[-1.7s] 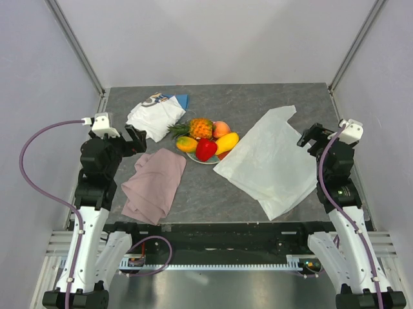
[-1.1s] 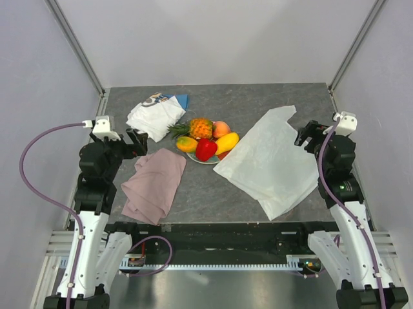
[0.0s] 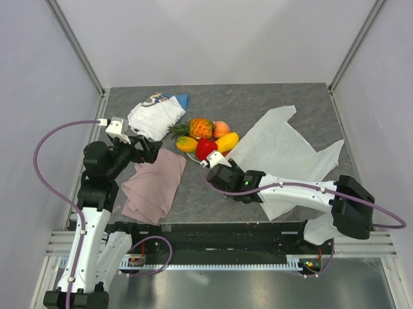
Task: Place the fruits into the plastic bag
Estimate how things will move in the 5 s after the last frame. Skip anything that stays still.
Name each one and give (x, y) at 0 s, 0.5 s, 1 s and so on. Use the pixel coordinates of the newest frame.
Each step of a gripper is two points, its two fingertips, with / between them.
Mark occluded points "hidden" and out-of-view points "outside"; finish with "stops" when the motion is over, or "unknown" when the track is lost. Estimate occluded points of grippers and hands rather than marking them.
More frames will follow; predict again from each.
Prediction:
white plastic bag: (276, 162) (276, 162) (276, 162) (271, 160) (258, 167) (243, 176) (236, 181) (232, 182) (236, 170) (244, 151) (299, 111)
robot's left gripper: (140, 137)/(160, 141) (145, 139)/(164, 144) (152, 146)/(169, 150) (165, 150)/(177, 153) (190, 159)/(199, 160) (196, 161)/(205, 161) (200, 162)/(200, 162) (192, 164)/(192, 164) (191, 164)/(191, 164) (194, 152)/(204, 153) (189, 128)/(203, 131)
robot's right gripper: (226, 187)/(237, 177) (232, 190)/(243, 182) (239, 189)/(244, 186) (238, 174)/(238, 174) (215, 171)/(215, 171) (200, 177)/(200, 177) (206, 168)/(224, 160) (252, 162)/(272, 164) (252, 178)/(267, 180) (271, 138)/(271, 138) (316, 90)/(316, 90)

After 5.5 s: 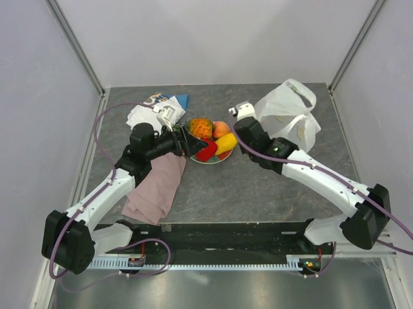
white plastic bag: (286, 117) (261, 128) (257, 131) (257, 133) (252, 138) (242, 146) (236, 158) (237, 154) (244, 139) (255, 150) (259, 157)
robot's left gripper: (196, 141)/(207, 144) (206, 150)/(215, 154) (216, 150)/(225, 154) (227, 149)/(236, 152) (232, 151)/(232, 151) (217, 146)/(217, 146) (216, 148)/(216, 148) (215, 147)/(215, 147) (203, 144)/(204, 143) (189, 132)/(198, 135) (178, 144)/(190, 144)
robot's right gripper: (246, 138)/(246, 138) (229, 158)/(229, 158) (226, 166)/(226, 166) (224, 167)/(224, 167) (218, 171)/(231, 164) (229, 151)/(243, 140) (237, 148)/(256, 141) (243, 159)/(246, 158) (287, 135)/(287, 135) (291, 140)/(291, 140) (284, 143)/(284, 143)

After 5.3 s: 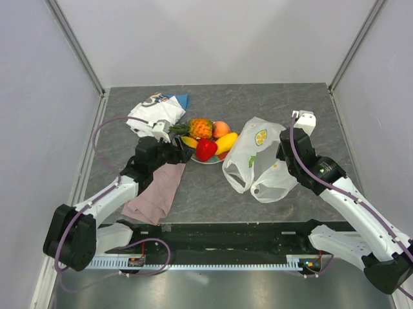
robot's left gripper: (182, 148)/(195, 149) (198, 141)/(213, 147) (198, 142)/(213, 150) (202, 142)/(213, 148) (205, 143)/(212, 146) (201, 142)/(216, 150) (201, 146)/(216, 154) (201, 146)/(216, 155) (204, 147)/(214, 152) (203, 148)/(213, 153) (202, 149)/(212, 155)

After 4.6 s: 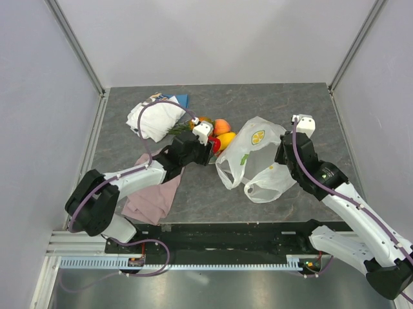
red bell pepper: (210, 145) (210, 147) (242, 158) (251, 167) (262, 167) (264, 167) (268, 164) (272, 164) (274, 171) stops
robot's left gripper: (203, 147)/(213, 153) (202, 149)/(212, 156) (233, 158)/(239, 169) (243, 167)/(250, 175) (256, 168)/(264, 177) (259, 170)/(268, 179) (258, 169)/(270, 180) (249, 171)/(259, 185) (214, 153)/(227, 164) (169, 152)/(183, 150) (175, 152)/(186, 150)

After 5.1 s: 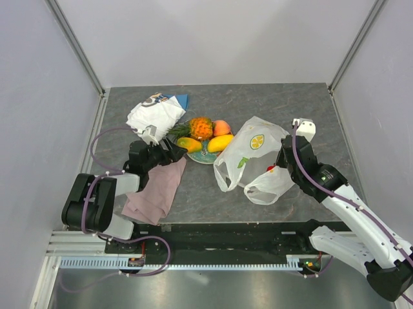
orange-green papaya: (188, 145) (189, 145) (189, 145) (190, 145) (189, 146) (188, 151) (193, 153) (210, 145) (223, 140) (246, 161) (253, 172)
robot's left gripper: (175, 152)/(186, 149) (177, 146)/(188, 143) (179, 148)/(189, 144) (182, 146)/(189, 144) (181, 147)/(188, 145) (178, 154)/(185, 152) (183, 155)/(191, 156) (200, 149)/(210, 153) (209, 129)/(220, 135) (238, 159)/(247, 168) (248, 173)/(257, 182)

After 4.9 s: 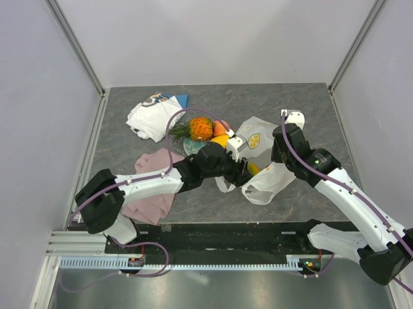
white plastic bag: (259, 160) (260, 161) (259, 161) (258, 161) (259, 162) (257, 167) (256, 169) (253, 171) (253, 171) (256, 171) (257, 171)
red bell pepper: (273, 171) (272, 171) (273, 169) (272, 168) (270, 168) (262, 164) stops
orange-green papaya: (250, 170) (258, 177) hidden (257, 172) (251, 171) (245, 169) (245, 170) (247, 171) (248, 171) hidden hidden
robot's left gripper: (245, 169)/(254, 177) (253, 172)/(263, 181) (254, 174)/(265, 182) (252, 171)/(266, 182) (247, 169)/(262, 181) (228, 172)/(243, 186) (230, 167)/(246, 180) (229, 151)/(245, 162) (212, 184)/(224, 194) (221, 191)/(232, 200) (226, 192)/(239, 202)

